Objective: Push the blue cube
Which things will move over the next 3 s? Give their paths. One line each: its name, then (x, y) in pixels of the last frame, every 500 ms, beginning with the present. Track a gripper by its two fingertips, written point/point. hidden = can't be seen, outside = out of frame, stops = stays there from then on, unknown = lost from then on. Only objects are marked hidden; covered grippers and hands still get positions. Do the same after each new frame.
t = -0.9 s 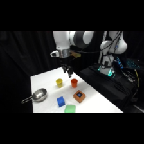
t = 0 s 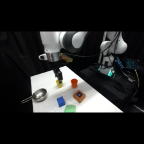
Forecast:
robot gripper: (56, 77)/(61, 83) (52, 80)/(55, 85) (54, 86)/(56, 90) (57, 93)/(58, 97) (59, 98)/(60, 100) (57, 92)/(58, 94) (56, 88)/(57, 90)

